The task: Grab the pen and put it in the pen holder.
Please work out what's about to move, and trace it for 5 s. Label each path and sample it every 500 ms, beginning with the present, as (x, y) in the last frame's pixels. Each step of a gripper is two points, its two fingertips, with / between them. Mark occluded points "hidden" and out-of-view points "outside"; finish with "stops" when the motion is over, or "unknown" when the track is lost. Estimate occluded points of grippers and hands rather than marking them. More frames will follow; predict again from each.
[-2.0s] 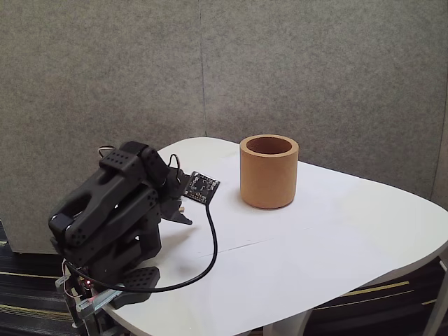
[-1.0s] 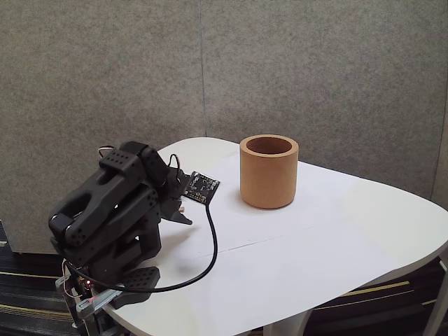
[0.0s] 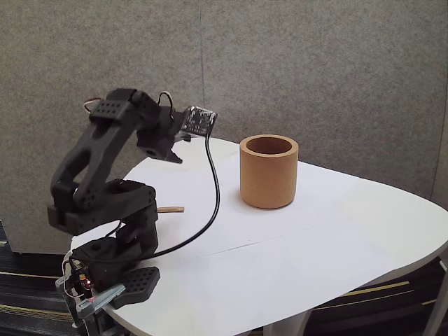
wooden pen: (148, 211) (148, 211) (148, 211) (148, 211) (148, 211) (148, 211) (147, 211) (146, 212) (151, 198) (169, 160) (216, 119)
gripper: (179, 167)/(194, 164) (142, 177)/(156, 175) (140, 206)/(154, 205) (142, 207)/(156, 205) (139, 216)/(153, 215) (141, 216)/(154, 215) (141, 217)/(155, 216) (141, 215)/(141, 215) (143, 213)/(143, 213) (163, 162)/(163, 162) (212, 127)/(212, 127)

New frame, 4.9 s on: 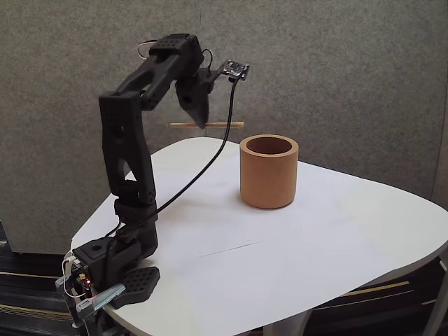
wooden pen: (206, 125) (256, 96) (265, 94) (273, 92) (276, 89) (270, 83) (270, 97) (267, 113) (267, 110) (268, 112) (275, 116)
gripper: (200, 131)/(201, 131) (247, 106)/(247, 106) (271, 74)/(271, 74) (281, 81)/(282, 81) (266, 112)/(266, 112) (267, 90)/(267, 90) (267, 103)/(267, 103) (265, 118)/(265, 118) (265, 119)/(265, 119) (267, 116)/(267, 116) (274, 119)/(274, 119)

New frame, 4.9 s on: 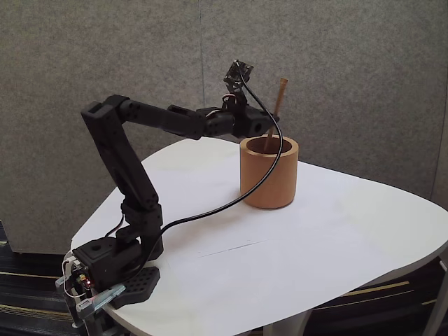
wooden pen: (275, 116) (276, 118) (275, 138) (275, 158) stops
gripper: (274, 119)/(274, 119) (274, 122)/(274, 122) (275, 130)/(275, 130) (276, 130)/(280, 119) (275, 123)/(278, 112) (279, 86)/(282, 75) (271, 68)/(273, 57) (251, 96)/(254, 84) (234, 141)/(244, 134) (194, 215)/(207, 215) (184, 237)/(196, 238)

